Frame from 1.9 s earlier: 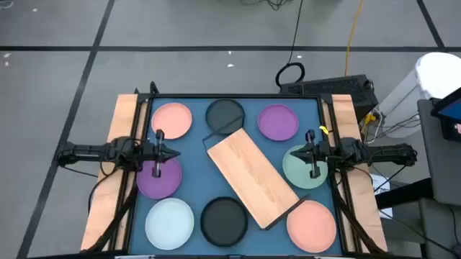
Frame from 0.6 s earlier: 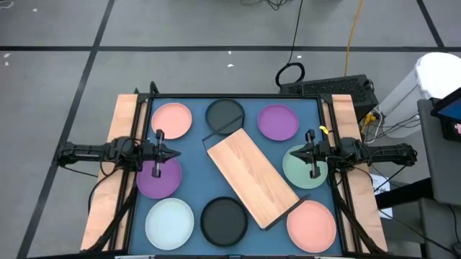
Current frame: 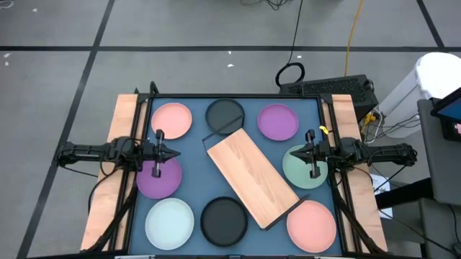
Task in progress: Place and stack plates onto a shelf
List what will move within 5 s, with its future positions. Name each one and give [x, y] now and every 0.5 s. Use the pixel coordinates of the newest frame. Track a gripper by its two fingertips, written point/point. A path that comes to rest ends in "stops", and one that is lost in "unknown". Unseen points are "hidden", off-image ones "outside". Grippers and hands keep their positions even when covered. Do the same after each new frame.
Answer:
robot's right gripper: [290, 154]/[290, 154] [290, 154]/[290, 154] [290, 154]/[290, 154] [290, 153]/[290, 153] [291, 152]/[291, 152] [304, 136]/[304, 136] [292, 125]/[292, 125] [283, 126]/[283, 126] [290, 134]/[291, 133] [290, 144]/[290, 136] [291, 154]/[288, 145]

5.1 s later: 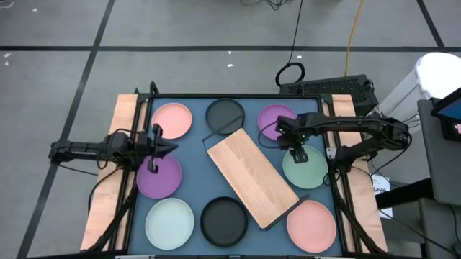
green plate: [305, 167] [305, 167] [306, 168] [303, 172] [303, 166] [301, 156] [289, 145] [276, 145] [249, 137] [239, 142] [236, 152]
robot's left gripper: [178, 147]/[178, 147] [186, 137]/[186, 137] [199, 133]/[199, 133] [203, 135]/[203, 135] [202, 137]/[202, 137] stops
robot's right gripper: [290, 153]/[287, 146] [291, 155]/[288, 149] [293, 156]/[291, 152] [292, 153]/[292, 153] [297, 143]/[297, 143] [305, 132]/[305, 132] [300, 126]/[300, 126] [294, 132]/[294, 132] [269, 133]/[269, 133] [258, 142]/[258, 142] [255, 151]/[255, 151]

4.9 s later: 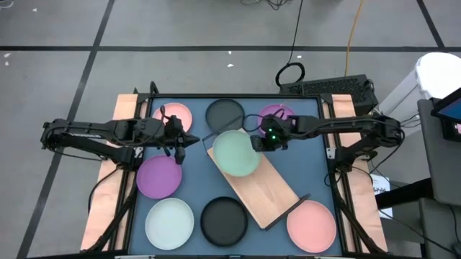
robot's left gripper: [200, 139]/[200, 140] [200, 139]/[200, 140] [200, 139]/[200, 139] [199, 140]/[199, 140] [199, 140]/[199, 140] [199, 139]/[199, 139] [199, 139]/[199, 139] [198, 139]/[198, 139] [198, 140]/[198, 140] [196, 145]/[196, 145] [190, 151]/[190, 151]
robot's right gripper: [255, 151]/[255, 151] [256, 147]/[256, 147] [256, 148]/[256, 148] [254, 149]/[254, 149] [253, 148]/[253, 148] [253, 148]/[253, 148] [251, 148]/[255, 148] [251, 144]/[256, 144] [255, 143]/[259, 143] [256, 143]/[261, 143] [261, 138]/[264, 139]

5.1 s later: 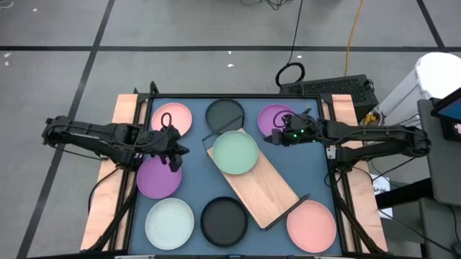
pale blue plate: [169, 224] [169, 224] [169, 224] [169, 224] [169, 224] [169, 224] [169, 224] [169, 224] [173, 225] [187, 215] [206, 199]
robot's left gripper: [189, 151]/[189, 151] [188, 152]/[189, 152] [184, 171]/[184, 173] [181, 186]/[179, 192] [185, 199]/[182, 206] [183, 201]/[180, 207] [181, 197]/[178, 203] [182, 202]/[181, 204] [185, 206]/[185, 206] [189, 197]/[188, 198] [200, 176]/[200, 176]
robot's right gripper: [263, 139]/[267, 140] [272, 144]/[275, 145] [273, 149]/[277, 150] [273, 148]/[277, 149] [272, 147]/[276, 148] [272, 147]/[276, 148] [273, 152]/[276, 153] [273, 157]/[276, 157] [273, 155]/[276, 155] [272, 150]/[275, 150] [270, 145]/[273, 145]

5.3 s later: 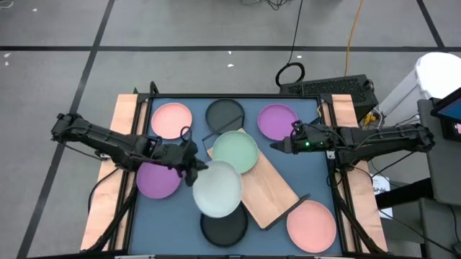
pale blue plate: [218, 189] [228, 175] [231, 160] [234, 152] [239, 152] [244, 157] [246, 164] [254, 180] [264, 186] [269, 190] [267, 196]
robot's left gripper: [208, 166]/[208, 166] [212, 166]/[212, 166] [209, 157]/[209, 157] [215, 152]/[215, 152] [220, 155]/[221, 155] [227, 157]/[227, 157] [226, 162]/[226, 162] [233, 174]/[234, 174] [242, 177]/[242, 177] [247, 182]/[247, 182] [244, 193]/[245, 193]
robot's right gripper: [270, 146]/[273, 145] [274, 145]/[276, 144] [277, 140]/[278, 137] [278, 138]/[280, 134] stops

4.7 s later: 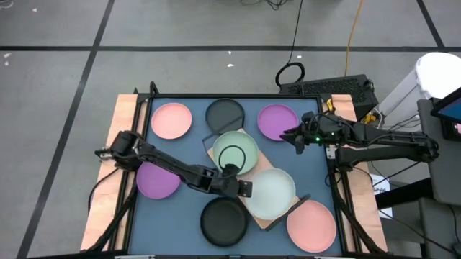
robot's left gripper: [249, 189]/[249, 189] [242, 191]/[243, 191] [241, 191]/[244, 192] [242, 195]/[247, 196] [233, 188]/[238, 190] [223, 183]/[228, 185] [223, 182]/[228, 185] [221, 181]/[226, 184] [219, 184]/[225, 187] [217, 182]/[221, 185] [215, 175]/[219, 179]
robot's right gripper: [280, 136]/[282, 132] [279, 135]/[282, 131] [279, 134]/[281, 131] [280, 148]/[282, 146] [285, 171]/[287, 169] [282, 183]/[285, 179] [280, 181]/[280, 180] [278, 181]/[278, 180] [276, 179]/[278, 177] [278, 174]/[282, 173] [258, 156]/[260, 157]

